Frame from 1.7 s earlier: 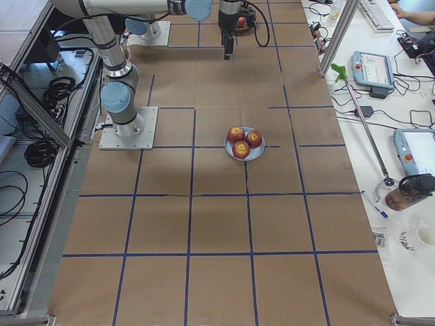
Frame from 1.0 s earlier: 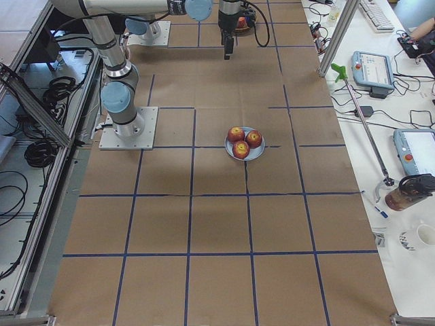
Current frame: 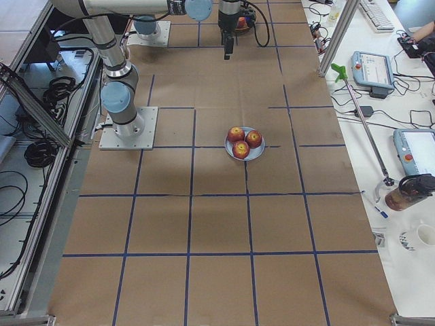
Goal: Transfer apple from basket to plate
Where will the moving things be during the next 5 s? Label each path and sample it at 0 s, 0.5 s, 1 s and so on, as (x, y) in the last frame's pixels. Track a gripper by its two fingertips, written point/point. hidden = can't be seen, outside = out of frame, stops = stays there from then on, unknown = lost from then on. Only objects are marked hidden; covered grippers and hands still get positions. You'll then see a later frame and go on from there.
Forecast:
robot's left gripper: outside/(233, 0) outside/(239, 6) (246, 10)/(242, 17) (245, 16)/(241, 22) (243, 21)/(240, 27) (243, 22)/(240, 28) (243, 22)/(239, 28) (242, 22)/(240, 26) (243, 20)/(242, 25) (241, 38)/(240, 44) (247, 61)/(246, 67)

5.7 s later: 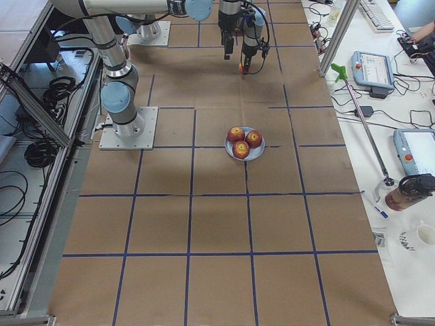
robot's left gripper: (246, 68)/(245, 75) (243, 69)/(241, 76) (244, 66)/(243, 75) (249, 45)/(248, 55) (243, 1)/(241, 9) outside outside stops
robot's right gripper: (224, 46)/(227, 59) (224, 46)/(227, 59) (224, 46)/(227, 59) (224, 46)/(227, 59) (224, 46)/(226, 59) (226, 44)/(229, 58) (230, 41)/(232, 53) (235, 41)/(236, 53) (238, 51)/(239, 62) (242, 61)/(242, 71) (242, 66)/(243, 76)

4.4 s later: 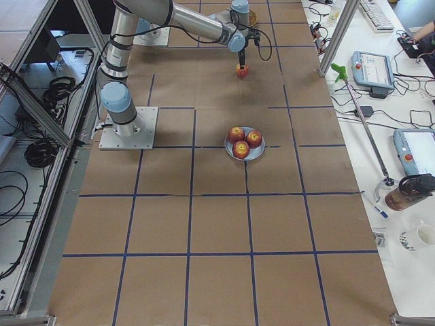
red-yellow apple: (242, 69) (242, 69) (242, 69) (242, 69) (242, 64) (243, 62) (244, 71) (245, 96) (243, 120) (244, 126) (245, 132)
robot's right gripper: (241, 59)/(242, 70) (242, 65)/(243, 75) (243, 69)/(244, 79) (243, 69)/(243, 78) (243, 67)/(243, 73) (243, 59)/(244, 66) (244, 70)/(246, 78) (244, 98)/(247, 107) (242, 119)/(245, 129) (244, 128)/(248, 138) (244, 131)/(247, 141)

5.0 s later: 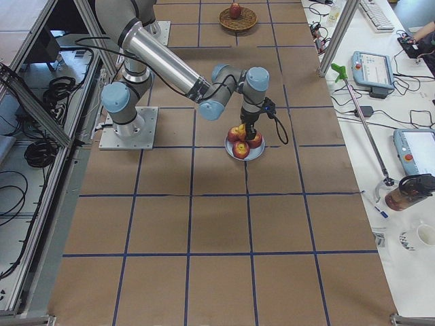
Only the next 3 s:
robot's right gripper: (244, 131)/(247, 141) (243, 128)/(248, 142) (247, 116)/(253, 131) (245, 76)/(250, 91) (233, 44)/(237, 57) (228, 43)/(232, 56) (229, 44)/(232, 57)

